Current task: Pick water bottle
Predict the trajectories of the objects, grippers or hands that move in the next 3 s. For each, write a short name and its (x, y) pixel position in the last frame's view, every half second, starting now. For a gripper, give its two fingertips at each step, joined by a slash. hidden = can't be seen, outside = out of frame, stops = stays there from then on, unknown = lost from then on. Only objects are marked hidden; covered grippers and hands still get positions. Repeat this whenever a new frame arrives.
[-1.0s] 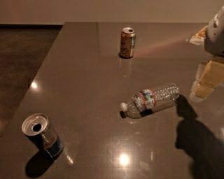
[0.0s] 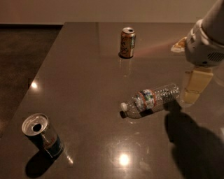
clear plastic water bottle: (153, 99) (153, 99) (153, 99) (152, 98) (153, 92) (154, 82) (154, 66)
robot gripper: (173, 50)/(185, 105) (159, 60)/(175, 109) (149, 68)/(169, 113) (148, 79)/(162, 107) (151, 81)/(160, 99) (154, 72)/(162, 89) (155, 56)/(165, 73)

